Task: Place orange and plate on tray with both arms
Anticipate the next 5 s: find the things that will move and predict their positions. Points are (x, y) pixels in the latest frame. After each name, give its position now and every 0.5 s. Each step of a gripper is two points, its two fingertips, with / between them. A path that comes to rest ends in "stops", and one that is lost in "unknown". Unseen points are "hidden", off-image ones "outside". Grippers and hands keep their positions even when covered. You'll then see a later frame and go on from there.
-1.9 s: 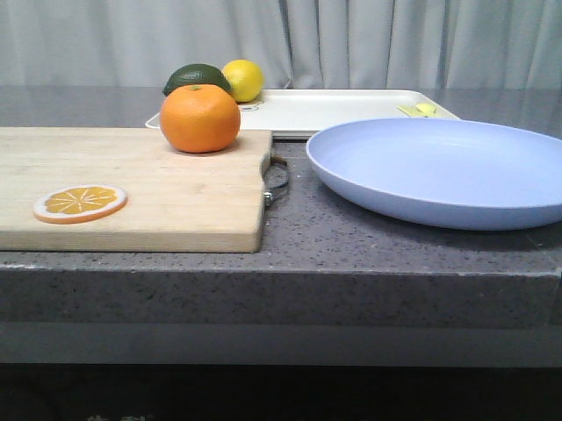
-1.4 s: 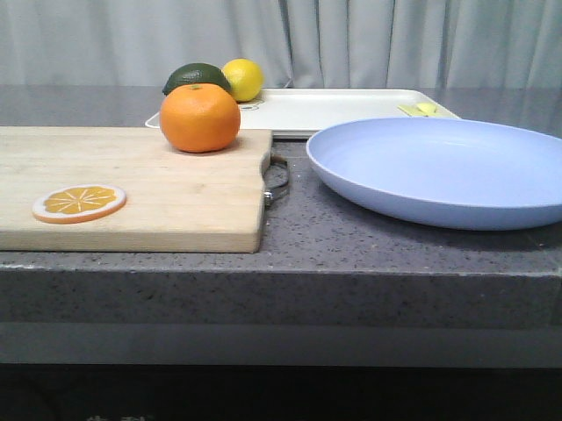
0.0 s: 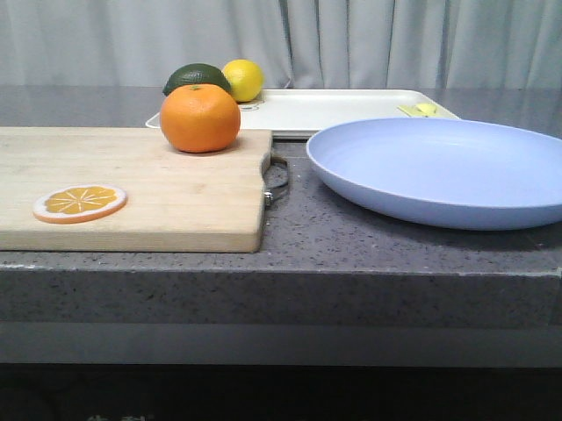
whole orange: (200, 118) (200, 118) (200, 118) (200, 118) (201, 116) (207, 108) (311, 72) (427, 102) (434, 137) (436, 143) (436, 143)
left gripper: outside outside (40, 29)/(137, 32) (126, 72)/(214, 83) (171, 101)/(247, 119) (176, 108)/(252, 130) (278, 78)/(362, 102) (390, 104)/(481, 135) (397, 125)/(486, 157) outside outside

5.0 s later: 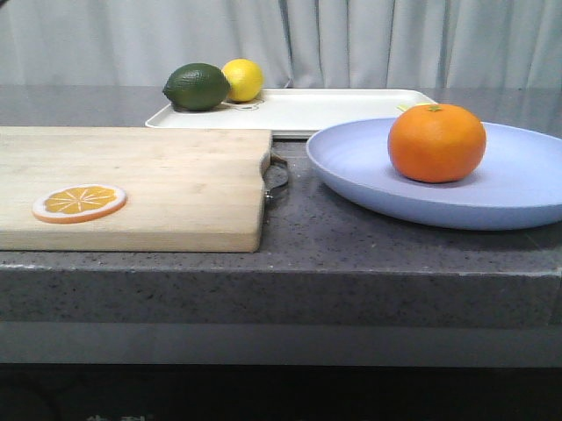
whole orange: (436, 143) (436, 143) (436, 143) (436, 143) (436, 143) (434, 142) (426, 140) (422, 141) (408, 87) (369, 12) (325, 31)
light blue plate: (450, 173) (450, 173) (450, 173) (450, 173) (450, 173) (448, 172) (442, 170) (439, 170) (423, 114) (380, 36) (332, 52)
right gripper: outside outside outside outside (551, 140)/(560, 207) (550, 165)/(560, 207) (554, 181)/(560, 211) (555, 181)/(560, 210) (534, 130)/(542, 152) (482, 46)/(484, 70) (417, 53)/(419, 74)

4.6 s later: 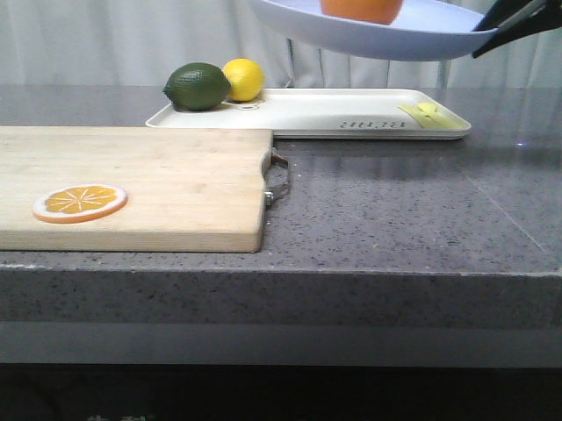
whole orange: (362, 0) (318, 37) (313, 80) (313, 87) stops
light blue plate: (372, 24) (325, 57) (319, 95) (320, 101) stops
right gripper: (473, 32)/(473, 56) (406, 58)/(408, 77) (392, 95)/(396, 110) (392, 100)/(396, 117) (374, 98)/(408, 122) (407, 38)/(451, 57) outside outside outside outside outside

